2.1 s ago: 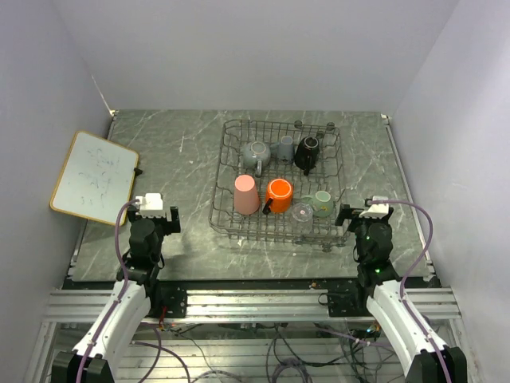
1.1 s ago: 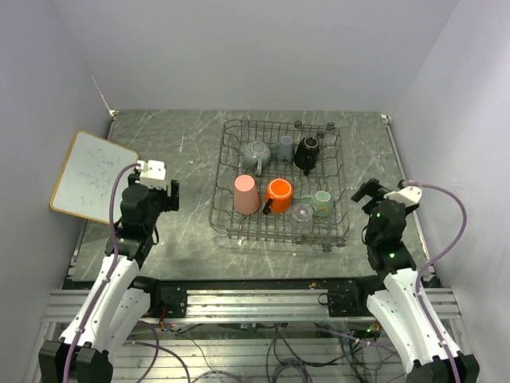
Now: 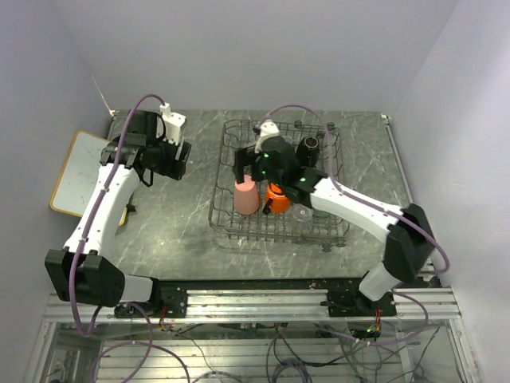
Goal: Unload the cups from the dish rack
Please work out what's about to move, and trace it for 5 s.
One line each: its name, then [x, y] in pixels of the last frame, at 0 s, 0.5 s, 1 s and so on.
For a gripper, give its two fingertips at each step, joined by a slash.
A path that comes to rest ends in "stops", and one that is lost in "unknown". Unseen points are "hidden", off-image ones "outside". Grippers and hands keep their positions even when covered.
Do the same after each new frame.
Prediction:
pink tumbler: [246, 195] [246, 195] [246, 195] [246, 192] [240, 168] [219, 181] [212, 186] [202, 179] [188, 148] [180, 142] [174, 148]
robot's left gripper: [163, 163]/[185, 171] [164, 174]/[185, 185] [168, 174]/[189, 187] [170, 186]/[191, 200] [175, 182]/[193, 208] [180, 174]/[195, 201] [182, 177]/[194, 197] [190, 183]/[190, 184] [172, 148]/[173, 149] [166, 142]/[167, 142] [165, 151]/[165, 152]
robot's right gripper: [234, 168]/[260, 160] [226, 187]/[253, 176] [230, 192]/[253, 182] [237, 186]/[254, 179] [239, 155]/[255, 153] [222, 169]/[229, 172] [216, 173]/[220, 178] [209, 179]/[211, 185] [258, 142]/[277, 152] [278, 162]/[303, 169] [283, 174]/[309, 179]

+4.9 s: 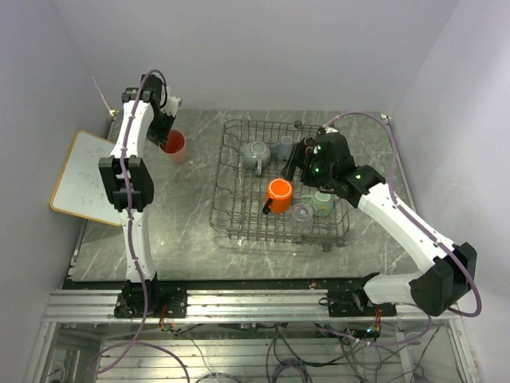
orange mug: [278, 196] [278, 196] [278, 196] hidden hidden [269, 190] [241, 170] [215, 171] [202, 182] [199, 187] [191, 173]
robot's left gripper: [164, 148]/[165, 148] [162, 151]/[168, 153] [149, 127]/[167, 133] [137, 117]/[165, 126] [150, 142]/[176, 151] [165, 160]/[187, 175] [178, 174]/[190, 202] [181, 167]/[191, 194] [181, 159]/[192, 182] [188, 171]/[189, 175] [186, 161]/[186, 163]
robot's right gripper: [282, 172]/[309, 178] [275, 188]/[303, 191] [261, 204]/[289, 203] [263, 204]/[282, 206] [273, 204]/[276, 204] [269, 198]/[272, 198] [242, 180]/[245, 181] [219, 181]/[221, 183] [211, 193]/[212, 194] [206, 198]/[207, 200] [227, 167]/[235, 182]

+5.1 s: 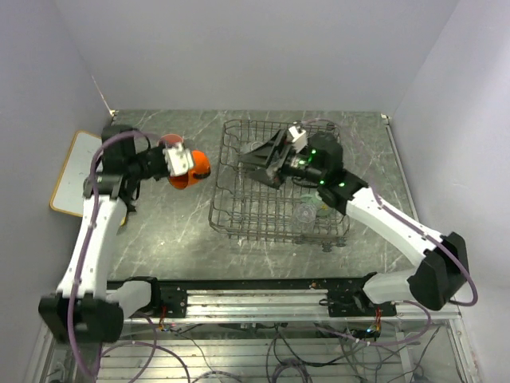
orange mug: [190, 169] [198, 151] [198, 159] stops
robot's left gripper: [184, 155]/[184, 157] [191, 145]/[192, 146] [189, 158]/[190, 159] [192, 159]/[194, 160] [192, 157]/[193, 158] [189, 146]/[202, 155] [193, 129]/[209, 139] [183, 139]/[203, 155] [174, 186]/[189, 200] stops
robot's right gripper: [239, 160]/[247, 175] [262, 166]/[277, 179] [269, 168]/[285, 181] [270, 169]/[286, 182] [271, 172]/[287, 185] [273, 176]/[292, 189] [274, 177]/[294, 189] [262, 159]/[282, 163] [252, 167]/[271, 166] [256, 169]/[267, 168] [261, 169]/[264, 168]

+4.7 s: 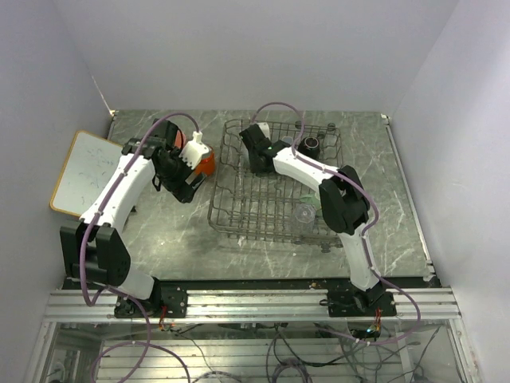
round gray-green mug: [257, 156] [258, 156] [253, 148] [232, 166] [214, 178] [207, 185] [194, 192] [165, 193] [158, 191] [156, 187] [156, 185]
robot's left gripper: [175, 183]/[191, 200] [176, 180]/[192, 199] [179, 166]/[194, 189] [186, 162]/[195, 191] [191, 165]/[198, 193] [194, 169]/[199, 182] [193, 170]/[194, 173] [153, 184]/[154, 186] [149, 183]/[151, 185] [142, 181]/[144, 183] [141, 175]/[148, 181]
robot's right gripper: [257, 169]/[263, 168] [262, 167]/[265, 166] [257, 154]/[260, 154] [236, 188]/[239, 190] [221, 187]/[222, 189] [214, 203]/[214, 206] [216, 196]/[218, 210] [264, 152]/[277, 163] [285, 157]/[305, 167] [290, 160]/[311, 169] [293, 159]/[314, 169]

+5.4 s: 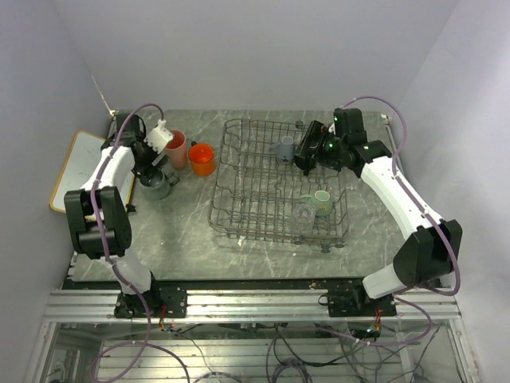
black mug: [307, 154] [307, 154] [307, 154] [307, 154] [301, 152] [277, 147] [216, 172] [199, 181] [187, 181] [181, 187] [186, 194]
robot's left gripper: [133, 159]/[151, 176] [134, 148]/[154, 169] [153, 173]/[170, 193] [157, 169]/[175, 188] [158, 166]/[176, 185] [170, 165]/[184, 191] [175, 163]/[186, 194] [177, 157]/[187, 183] [182, 166]/[183, 170] [175, 183]/[177, 186] [178, 187]/[180, 189]
robot's right gripper: [296, 152]/[319, 162] [300, 150]/[324, 156] [301, 160]/[318, 161] [308, 160]/[310, 160] [313, 154]/[316, 154] [279, 155]/[281, 156] [226, 181]/[227, 182] [205, 194]/[205, 196] [202, 187]/[202, 200] [246, 147]/[255, 159] [266, 153]/[282, 165]

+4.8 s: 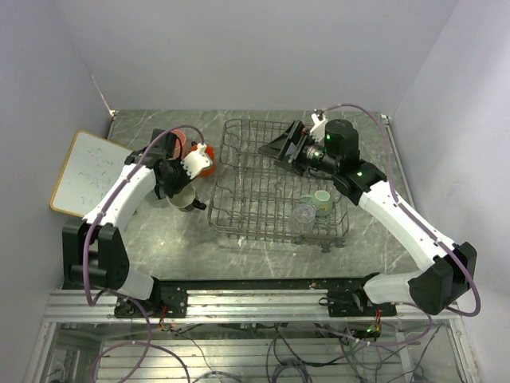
black mug: [184, 197] [188, 190] [192, 183] stops
small blue-gray mug: [284, 148] [284, 148] [284, 148] [284, 148] [284, 148] [284, 148] [284, 149] [284, 151] [284, 152] [284, 160] [295, 172]
robot's left gripper: [178, 190]/[179, 192] [182, 184]/[183, 186] [185, 174]/[188, 179] [179, 146]/[192, 164] [172, 145]/[188, 168] [175, 161]/[190, 182] [175, 161]/[189, 183] [175, 161]/[189, 183] [175, 162]/[189, 184] [180, 170]/[191, 196] [182, 168]/[193, 194]
robot's right gripper: [260, 150]/[274, 161] [272, 155]/[289, 166] [279, 155]/[298, 166] [285, 146]/[308, 154] [268, 144]/[291, 149] [272, 146]/[297, 148] [279, 147]/[303, 148] [274, 157]/[294, 155] [277, 157]/[293, 155] [278, 139]/[290, 138] [277, 162]/[294, 163]

